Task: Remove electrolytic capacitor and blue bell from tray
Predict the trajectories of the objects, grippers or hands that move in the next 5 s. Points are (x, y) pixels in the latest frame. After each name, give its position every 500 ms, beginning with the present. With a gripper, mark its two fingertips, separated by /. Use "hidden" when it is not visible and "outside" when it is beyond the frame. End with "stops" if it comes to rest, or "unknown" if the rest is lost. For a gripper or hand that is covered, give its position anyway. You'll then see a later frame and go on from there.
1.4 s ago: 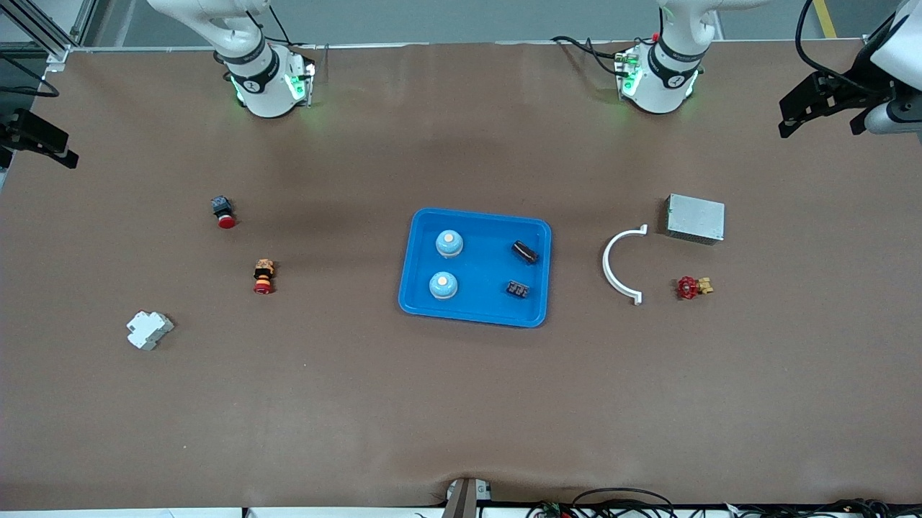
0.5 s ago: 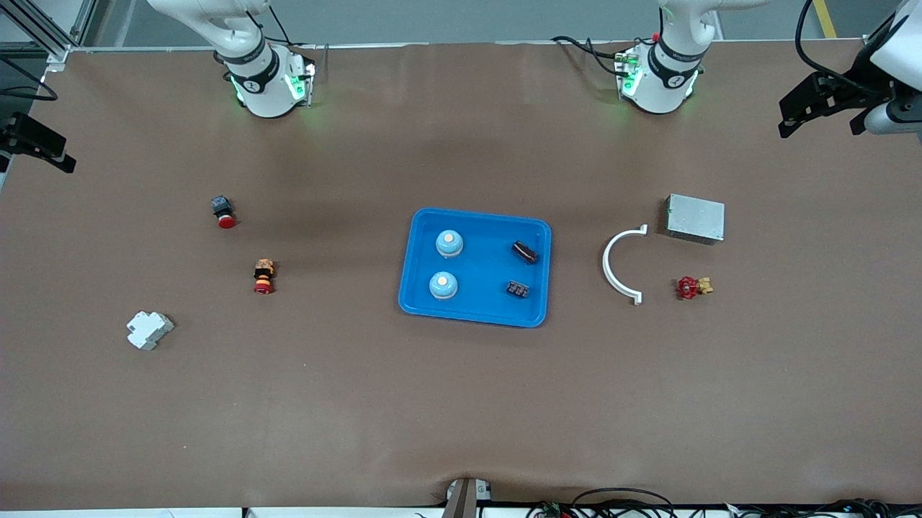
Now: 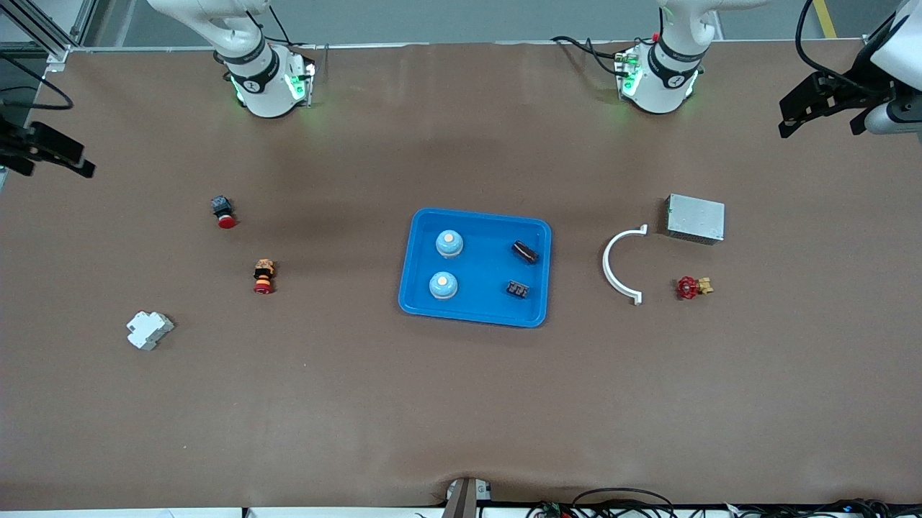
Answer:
blue bell: (449, 243) (449, 243) (449, 243) (449, 243) (449, 243) (449, 243) (449, 243) (449, 243) (449, 244) (448, 246) (425, 250)
robot's left gripper: (783, 133)/(849, 130) (781, 135)/(846, 132) (766, 150)/(829, 148) (690, 190)/(745, 187) (616, 220)/(661, 211) (547, 236)/(583, 218) (516, 252)/(536, 234) (514, 260)/(529, 242) (518, 261)/(525, 252) (537, 268)/(544, 258) (589, 281)/(596, 271)
robot's right gripper: (35, 171)/(91, 173) (167, 189)/(211, 199) (293, 186)/(330, 203) (367, 204)/(401, 223) (404, 230)/(434, 251) (422, 233)/(450, 254) (433, 232)/(460, 254) (435, 231)/(461, 252) (440, 234)/(459, 249) (440, 236)/(458, 251) (408, 237)/(429, 252)

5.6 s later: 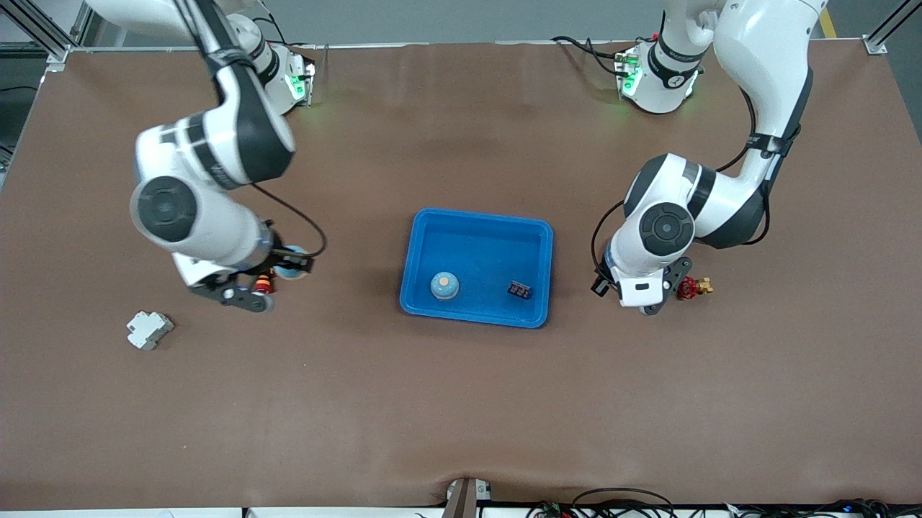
blue bell: (291, 263) (218, 286) (197, 287) (196, 274) (199, 271) (201, 268) (207, 270) stops
robot's left gripper: (602, 279)/(610, 269) (613, 281)/(621, 270) (630, 275)/(639, 266) (654, 270)/(664, 261) (658, 272)/(667, 263) (654, 277)/(662, 268) (649, 282)/(660, 270) (651, 298)/(678, 271) (624, 287)/(654, 259) (576, 287)/(607, 260) (556, 289)/(590, 266)
robot's right gripper: (277, 257)/(305, 265) (199, 283)/(227, 286) (179, 284)/(206, 285) (181, 271)/(206, 271) (180, 264)/(203, 264) (185, 266)/(208, 266) (192, 269)/(215, 269) (198, 271)/(221, 270) (194, 271)/(225, 271) (188, 273)/(223, 272) (192, 259)/(232, 264)

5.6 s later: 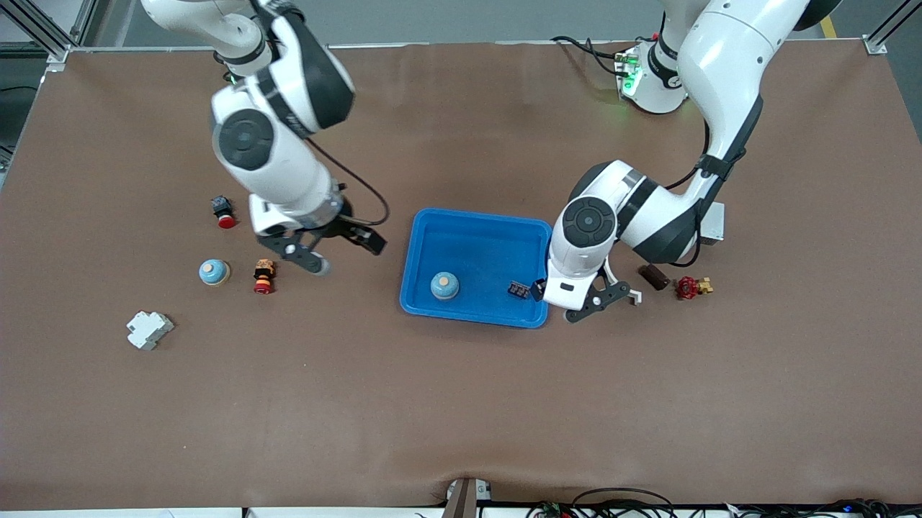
blue bell: (444, 285) (444, 285) (444, 285) (444, 285) (444, 285) (444, 285) (445, 287) (432, 291) (416, 295) (383, 302) (305, 317)
small black electronic component: (519, 289) (519, 289) hidden hidden hidden hidden hidden hidden hidden (726, 313) (727, 314)
robot's left gripper: (546, 295)/(582, 275) (527, 291)/(564, 276) (504, 292)/(533, 274) (512, 297)/(530, 282) (514, 300)/(524, 291) (574, 308)/(585, 299) (655, 311)/(667, 302) (710, 312)/(723, 304) (722, 307)/(734, 300) (724, 310)/(737, 304) (728, 321)/(740, 315)
robot's right gripper: (340, 230)/(378, 249) (405, 244)/(438, 266) (424, 265)/(453, 288) (428, 275)/(457, 297) (432, 276)/(461, 298) (431, 277)/(460, 298) (433, 277)/(460, 296) (440, 277)/(459, 292) (437, 266)/(457, 281) (361, 296)/(386, 308) (236, 336)/(265, 341)

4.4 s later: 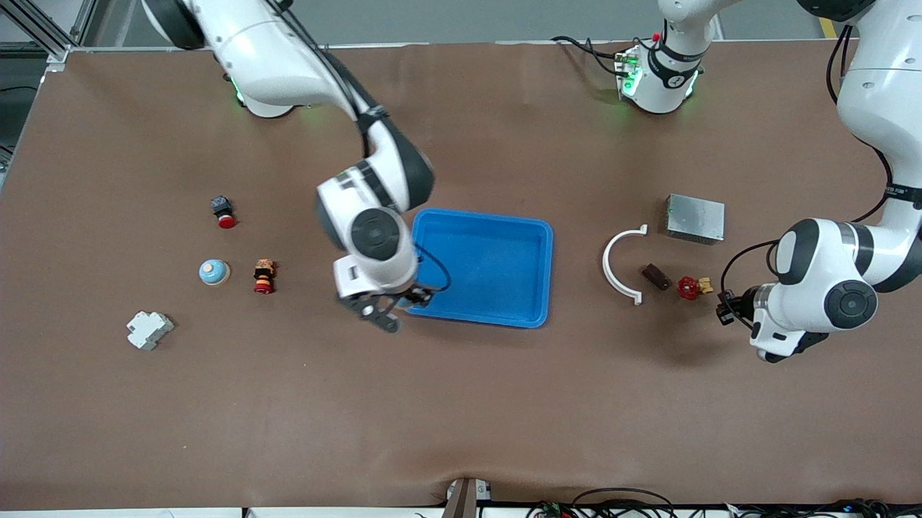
blue bell: (403, 298) (326, 313) (248, 327) (186, 338) (198, 332) stops
robot's left gripper: (723, 309)/(736, 303) (729, 320)/(741, 314) (726, 325)/(744, 316) (733, 336)/(765, 315) (782, 309)/(827, 292) (828, 265)/(885, 253) (835, 221)/(898, 217) (851, 163)/(917, 158) (836, 141)/(902, 139) (828, 142)/(895, 140) (820, 145)/(886, 145)
robot's right gripper: (392, 285)/(416, 298) (263, 328)/(291, 334) (193, 346)/(219, 346) (170, 340)/(195, 338) (185, 332)/(209, 330) (186, 330)/(210, 328) (186, 330)/(210, 328) (184, 330)/(209, 328) (181, 330)/(208, 328) (172, 331)/(209, 327) (162, 324)/(201, 320)

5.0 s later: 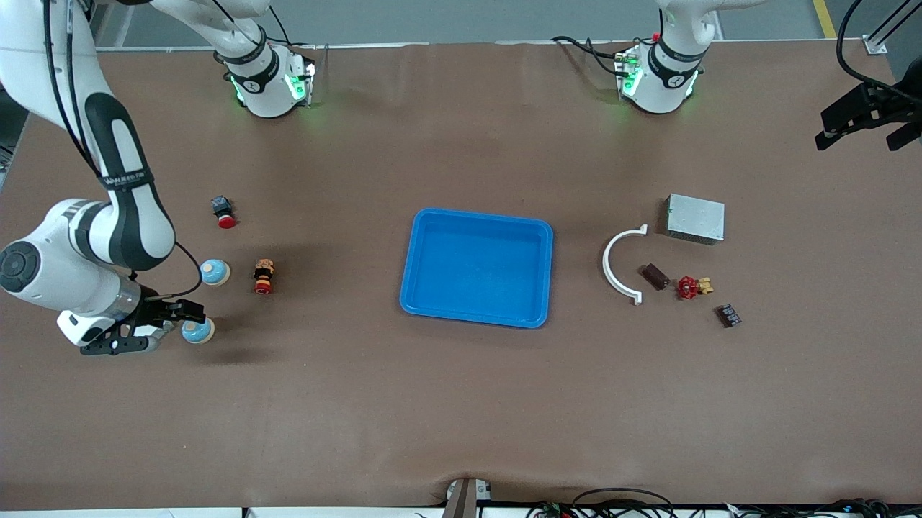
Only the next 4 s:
robot's left gripper: (820, 145)/(886, 145) (805, 145)/(870, 147) (804, 143)/(869, 145) (805, 144)/(871, 145) (804, 143)/(870, 145) (804, 143)/(870, 144) (793, 141)/(859, 144) stops
robot's right gripper: (162, 324)/(201, 320) (157, 300)/(199, 298) (115, 270)/(161, 269) (79, 238)/(130, 236) (51, 208)/(107, 206) (44, 194)/(101, 193) (45, 188)/(102, 187) (39, 177)/(98, 176) (38, 175)/(97, 174)

